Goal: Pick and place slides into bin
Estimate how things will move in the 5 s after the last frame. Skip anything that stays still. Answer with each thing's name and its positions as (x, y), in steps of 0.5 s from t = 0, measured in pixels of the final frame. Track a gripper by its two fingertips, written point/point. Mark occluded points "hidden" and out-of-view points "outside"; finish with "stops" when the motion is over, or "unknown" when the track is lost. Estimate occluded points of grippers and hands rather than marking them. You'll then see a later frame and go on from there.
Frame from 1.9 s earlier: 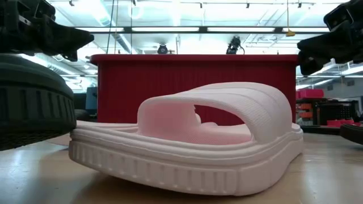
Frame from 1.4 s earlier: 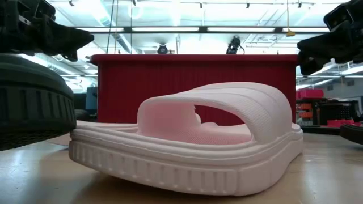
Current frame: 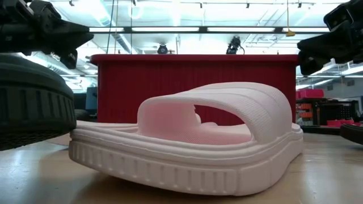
black slide sandal: (54, 120) (54, 120) (54, 120) (54, 120) (54, 120) (54, 120) (53, 120) (53, 119) (52, 116) (51, 112) (74, 57)
robot's left gripper: (93, 36)/(90, 31) (84, 12)/(82, 8) (57, 65)/(56, 64) (54, 89)/(54, 90) (62, 102)/(63, 104) (44, 118)/(45, 123) (53, 116)/(56, 122) (50, 127)/(53, 133) (54, 130)/(55, 130) (68, 110)/(68, 110) (48, 37)/(48, 37)
robot's right gripper: (299, 45)/(297, 46) (300, 45)/(297, 46) (299, 45)/(297, 46) (299, 27)/(296, 28) (304, 5)/(301, 7) (304, 6)/(302, 8) (302, 11)/(299, 13) stops

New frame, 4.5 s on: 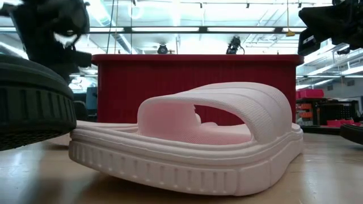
black slide sandal: (51, 112) (74, 57) (97, 19) (120, 6) (140, 50) hidden hidden hidden hidden hidden hidden
robot's left gripper: (68, 110)/(68, 110) (48, 37)/(48, 37) outside outside (140, 43)/(140, 43) (147, 89)/(147, 89) (138, 93)/(138, 93) (137, 91)/(137, 93) (143, 62)/(143, 62) outside outside
robot's right gripper: (302, 11)/(299, 13) (302, 11)/(299, 13) (302, 11)/(299, 13) (302, 11)/(299, 14) (302, 11)/(299, 13) (302, 11)/(299, 13) (302, 13)/(299, 16) (302, 14)/(299, 17) (302, 14)/(299, 17) (300, 23)/(297, 25) (303, 24)/(300, 26)

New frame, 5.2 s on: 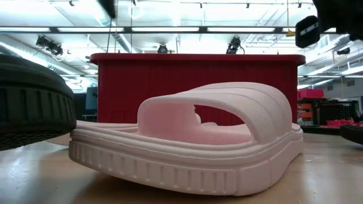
robot's left gripper: (111, 23)/(108, 17) (98, 34)/(98, 21) (138, 38)/(142, 28) (150, 44)/(156, 36) (151, 43)/(156, 35) (151, 43)/(156, 35) (151, 43)/(155, 35) (155, 41)/(159, 33) stops
robot's right gripper: outside outside/(308, 3) outside outside outside outside outside outside/(355, 89) outside/(357, 109) outside/(362, 114) outside

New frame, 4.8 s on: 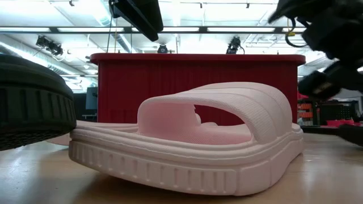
black slide sandal: (356, 134) (361, 131) hidden hidden hidden (335, 48) (323, 63) (323, 62) (326, 62) (326, 62) (316, 39)
robot's left gripper: (155, 42)/(160, 33) (155, 42)/(160, 33) (154, 41)/(159, 32) (154, 41)/(159, 32) (164, 34)/(170, 23) (199, 12)/outside (219, 29)/(231, 13) (231, 23)/outside (247, 38)/(263, 14) (253, 43)/(269, 22) (261, 36)/(263, 32)
robot's right gripper: outside outside outside outside outside outside (290, 12)/(290, 12) (290, 10)/(290, 10) (290, 9)/(290, 9) (289, 8)/(289, 8) (289, 1)/(288, 2)

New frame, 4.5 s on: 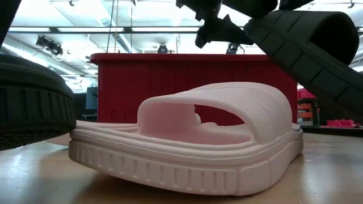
black slide sandal: (326, 62) (316, 39) (307, 15) (255, 2) (207, 33) hidden hidden hidden hidden hidden hidden
robot's left gripper: (253, 43)/(269, 22) (261, 36)/(263, 32) outside outside (189, 19)/(191, 17) (183, 66)/(185, 65) (164, 81)/(166, 81) (167, 92)/(169, 92) (172, 82)/(180, 81) (197, 19)/(202, 14) (213, 4)/outside
robot's right gripper: (289, 8)/(289, 8) (289, 1)/(288, 2) outside outside outside outside outside outside outside (303, 13)/(302, 14) (310, 12)/(308, 13)

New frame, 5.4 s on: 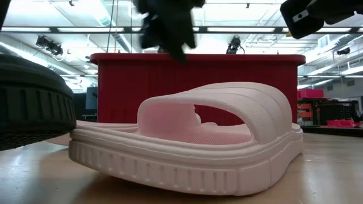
pink slide sandal: (135, 128) (135, 128) (140, 127) (160, 104) hidden (202, 12) (209, 60) hidden hidden hidden hidden
robot's left gripper: (184, 65)/(192, 51) (143, 114)/(163, 110) (159, 119)/(180, 112) (199, 102)/(201, 101) outside (220, 3)/(220, 2) (220, 51)/(220, 51) (221, 68)/(221, 67) (220, 71)/(220, 70) (220, 72)/(225, 64) (218, 72)/(224, 61)
robot's right gripper: (311, 10)/(309, 11) (311, 10)/(309, 11) (311, 10)/(309, 11) (312, 14)/(310, 15) (323, 9)/(321, 10) (322, 10)/(320, 11) (322, 6)/(320, 7) stops

